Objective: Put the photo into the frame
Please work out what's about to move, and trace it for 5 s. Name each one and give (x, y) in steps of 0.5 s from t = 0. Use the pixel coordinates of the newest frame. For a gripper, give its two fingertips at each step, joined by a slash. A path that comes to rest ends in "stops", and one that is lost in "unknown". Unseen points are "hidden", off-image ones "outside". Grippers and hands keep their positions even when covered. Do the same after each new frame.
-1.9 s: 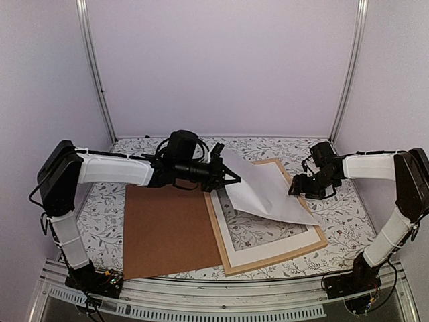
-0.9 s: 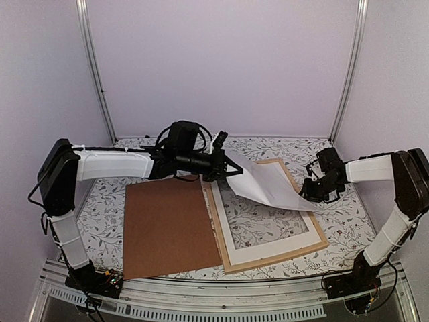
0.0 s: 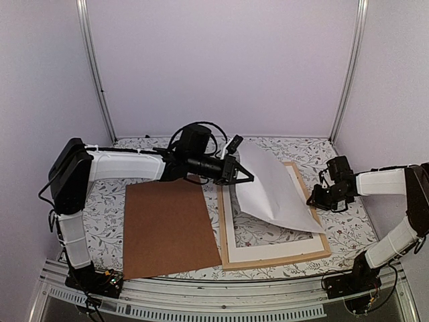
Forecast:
white photo sheet: (276, 192) (270, 204) (269, 207) (269, 203) (269, 202) (269, 203) (268, 203) (266, 204) stops
robot's left gripper: (252, 179)/(252, 179) (250, 196)/(250, 196) (246, 202)/(246, 202) (246, 198)/(246, 198) (245, 200)/(246, 199) (245, 204)/(248, 202) (244, 208)/(250, 204) (240, 212)/(249, 207) (234, 217)/(244, 213) (231, 221)/(242, 217) (225, 220)/(236, 216)
robot's right gripper: (308, 202)/(312, 204) (307, 202)/(312, 204) (303, 192)/(312, 197) (303, 191)/(313, 196) (303, 191)/(313, 196) (302, 189)/(313, 195) stops

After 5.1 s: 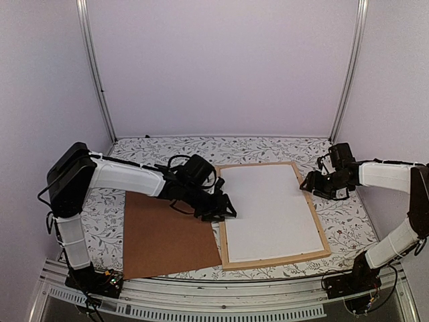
robot's left gripper: (224, 219)/(236, 215) (195, 189)/(210, 185) (169, 180)/(183, 174) (171, 183)/(184, 178) (170, 183)/(183, 178) (169, 182)/(182, 177) (155, 179)/(171, 173) (128, 187)/(144, 177) (121, 201)/(137, 190) (122, 212)/(137, 200) (123, 217)/(138, 205)
robot's right gripper: (301, 187)/(314, 193) (290, 179)/(303, 183) (265, 186)/(279, 187) (260, 195)/(274, 195) (259, 200)/(273, 200) (258, 202)/(272, 202) (255, 187)/(271, 187) (213, 191)/(229, 188) (191, 214)/(207, 212) (197, 215)/(214, 213) (202, 211)/(219, 209)

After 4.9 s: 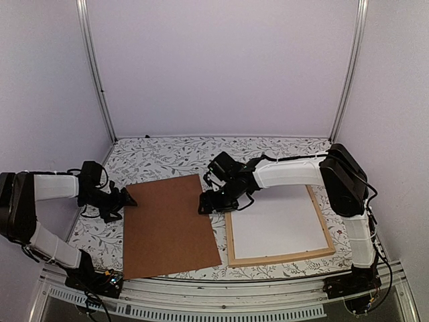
white photo sheet: (270, 204) (271, 203) (273, 203) (276, 202) (279, 201) (279, 201) (281, 201) (282, 201) (283, 201) stops
wooden picture frame: (270, 203) (271, 203) (273, 202) (276, 201) (279, 201) (279, 201) (281, 200) (282, 200) (283, 200) stops
brown backing board: (167, 219) (172, 219) (174, 218) (175, 217) (176, 217) (176, 217) (182, 207) (184, 207) (186, 207) (186, 203) (185, 195)
robot's left gripper: (122, 217)/(137, 204) (130, 214)/(144, 202) (135, 206)/(148, 194) (134, 207)/(148, 196) (129, 213)/(144, 202) (134, 213)/(147, 202) (141, 206)/(153, 196) (140, 209)/(153, 201) (144, 211)/(155, 203) (145, 203)/(154, 194) (146, 175)/(152, 167)
robot's right gripper: (201, 212)/(219, 210) (200, 209)/(217, 208) (201, 203)/(218, 203) (208, 201)/(226, 201) (205, 201)/(222, 202) (202, 200)/(219, 202) (207, 185)/(222, 189) (208, 188)/(224, 190) stops

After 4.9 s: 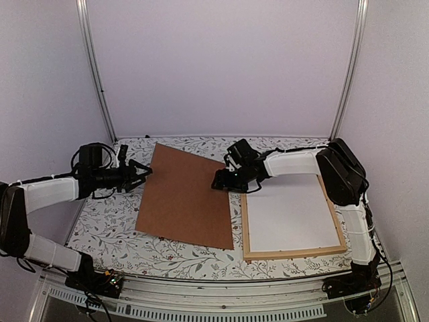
brown backing board: (186, 196) (179, 188) (172, 187) (166, 193) (165, 195) (165, 194) (168, 180) (170, 159) (171, 163) (172, 164) (173, 166)
robot's left gripper: (146, 180)/(152, 171) (146, 158)/(150, 152) (150, 156)/(156, 151) (144, 165)/(154, 159) (142, 168)/(147, 165) (145, 167)/(145, 167) (143, 151)/(143, 150) (141, 139)/(142, 139) (143, 142)/(143, 142) stops
robot's right gripper: (211, 188)/(227, 191) (205, 189)/(218, 193) (197, 194)/(208, 200) (193, 200)/(203, 205) (192, 200)/(203, 206) (196, 200)/(208, 205) (241, 165)/(256, 171) (312, 177)/(329, 184) (318, 192)/(332, 196) (322, 193)/(330, 195) (322, 193)/(329, 195)

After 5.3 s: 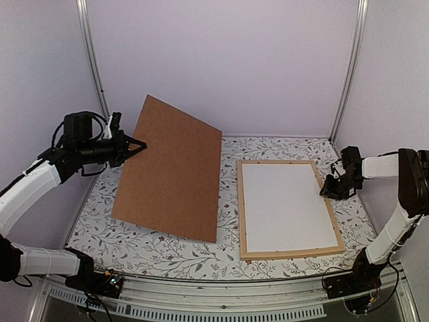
white photo sheet: (284, 201) (270, 202) (257, 204) (247, 205) stops
wooden picture frame: (284, 200) (270, 201) (257, 203) (247, 204) stops
brown backing board: (173, 168) (171, 167) (168, 166) (167, 165) (165, 164) (164, 164) (165, 164) (164, 163) (164, 163) (168, 164) (189, 173)
robot's left gripper: (145, 146)/(145, 145) (144, 147)/(145, 147) (141, 147)/(141, 147) (137, 145)/(137, 145) (136, 145)/(136, 145) (135, 144)/(135, 144) (135, 144)/(136, 144) (135, 144)/(135, 143) (135, 142)/(135, 142) (136, 143)/(136, 142) (158, 152)/(158, 152)
robot's right gripper: (321, 193)/(326, 195) (295, 198)/(302, 201) (278, 186)/(291, 189) (255, 197)/(269, 198) (243, 200)/(256, 201) (237, 202)/(251, 203) (238, 198)/(252, 199) (238, 201)/(253, 202) (240, 200)/(254, 201) (240, 195)/(256, 196) (269, 171)/(285, 176)

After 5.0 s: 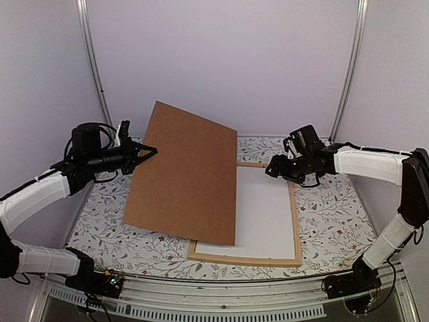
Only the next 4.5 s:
brown backing board: (187, 172) (212, 186) (235, 194) (242, 196) (246, 198) (248, 199) (249, 198) (243, 188) (232, 169) (228, 140)
robot's left gripper: (156, 151)/(156, 151) (183, 163)/(183, 163) (208, 171)/(209, 171) (221, 175)/(221, 174) (221, 177)/(221, 176) (223, 176)/(223, 176) (223, 177)/(223, 176) (221, 174)/(221, 173) (202, 151)/(202, 150) (189, 117)/(189, 116)
robot's right gripper: (266, 171)/(283, 176) (287, 174)/(303, 179) (294, 178)/(311, 183) (296, 181)/(313, 186) (296, 182)/(312, 187) (296, 183)/(312, 187) (296, 183)/(312, 187) (296, 183)/(312, 187) (299, 175)/(315, 180) (301, 164)/(317, 169)

